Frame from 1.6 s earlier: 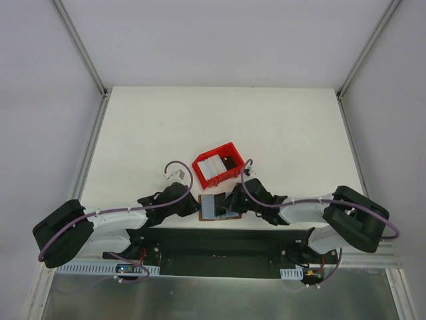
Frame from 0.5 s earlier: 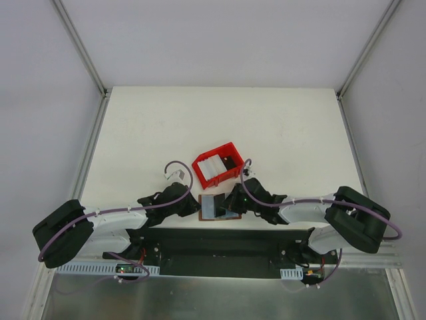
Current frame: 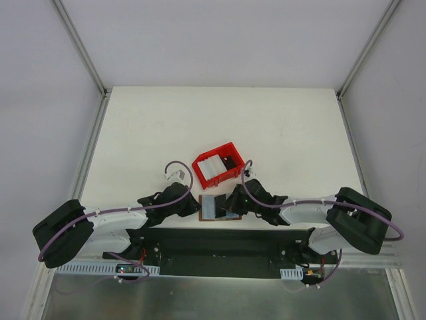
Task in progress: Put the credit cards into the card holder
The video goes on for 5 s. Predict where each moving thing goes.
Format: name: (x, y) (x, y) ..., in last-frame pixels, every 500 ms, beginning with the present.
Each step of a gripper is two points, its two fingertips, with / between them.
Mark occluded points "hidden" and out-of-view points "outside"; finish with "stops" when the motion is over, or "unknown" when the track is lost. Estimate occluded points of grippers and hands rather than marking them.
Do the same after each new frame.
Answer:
black credit card: (221, 206) (221, 207) (221, 208) (219, 208) (215, 209) (214, 209) (211, 209) (208, 209) (208, 209) (207, 209) (204, 210)
robot's right gripper: (221, 206)/(221, 206) (218, 207)/(218, 207) (217, 206)/(223, 207) (218, 208)/(228, 208) (211, 210)/(222, 209) (212, 209)/(222, 207) (207, 208)/(216, 205) (200, 207)/(209, 204) (207, 207)/(216, 204) (207, 207)/(214, 206) (208, 207)/(218, 204)

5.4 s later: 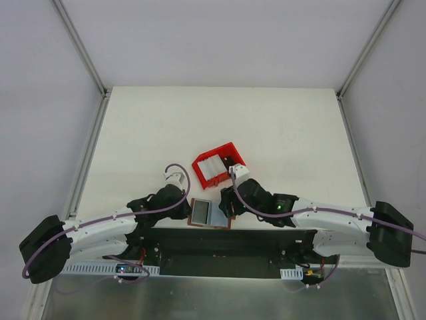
brown leather card holder: (210, 214) (208, 213) (205, 211) (204, 210) (203, 209) stops
black credit card: (200, 212) (197, 211) (195, 210) (193, 208) (193, 207) (192, 207) (192, 207) (193, 207) stops
robot's left gripper: (193, 210)/(193, 210) (191, 209)/(191, 209) (187, 208)/(187, 208) (186, 206)/(186, 206) (186, 205)/(186, 205) (185, 205)/(185, 205) (185, 206)/(185, 206) (186, 204)/(186, 204) (186, 201)/(186, 201) stops
robot's right gripper: (220, 206)/(232, 199) (233, 213)/(247, 203) (240, 212)/(252, 200) (238, 213)/(249, 201) (224, 218)/(232, 204) (217, 217)/(222, 205) (221, 211)/(222, 209) (226, 211)/(228, 208) (232, 210)/(236, 205) (215, 200)/(218, 196) (214, 206)/(216, 204)

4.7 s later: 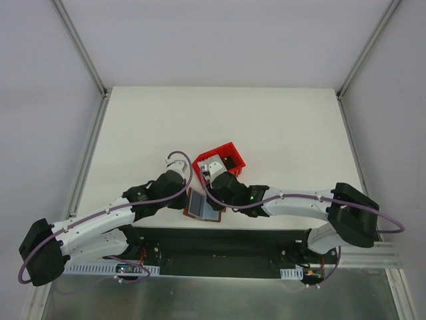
robot's left gripper: (189, 200)/(189, 200) (188, 201)/(188, 201) (189, 199)/(189, 199) (192, 197)/(192, 197) (205, 206)/(209, 207) (207, 213)/(210, 214) (209, 213)/(210, 214) (208, 212)/(210, 212) (198, 206)/(204, 207) (195, 208)/(200, 209) (195, 207)/(203, 209)
robot's right gripper: (208, 200)/(211, 198) (218, 206)/(221, 204) (226, 211)/(228, 210) (220, 211)/(222, 210) (215, 208)/(216, 207) (216, 207)/(218, 207) (227, 211)/(230, 210) (228, 213)/(230, 213) (221, 211)/(223, 210) (216, 211)/(218, 211) (213, 212)/(215, 211)

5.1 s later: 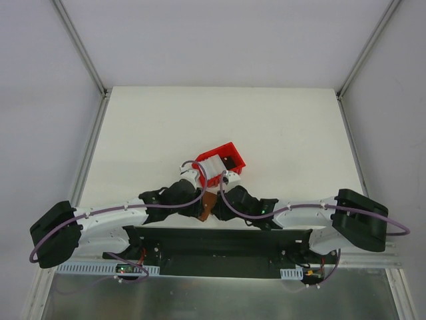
robot's left gripper: (194, 206)/(203, 208) (195, 204)/(205, 206) (188, 201)/(201, 204) (182, 198)/(200, 203) (181, 203)/(198, 208) (190, 207)/(200, 208) (194, 214)/(207, 214) (189, 207)/(205, 209) (194, 206)/(207, 207) (199, 206)/(207, 207) (200, 207)/(206, 207)

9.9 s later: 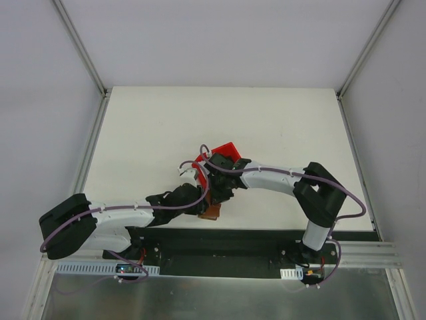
robot's left gripper: (202, 205)/(208, 206) (201, 205)/(208, 206) (201, 205)/(208, 206) (200, 204)/(208, 204) (197, 201)/(206, 202) (195, 200)/(205, 202) (195, 200)/(205, 202) (196, 200)/(206, 202) (198, 200)/(208, 202) (201, 200)/(207, 201) (203, 199)/(207, 200)
robot's right gripper: (213, 203)/(215, 203) (213, 204)/(215, 203) (214, 204)/(215, 203) (214, 203)/(216, 202) (216, 199)/(218, 198) (218, 196)/(221, 196) (215, 198)/(218, 197) (214, 199)/(216, 198) stops

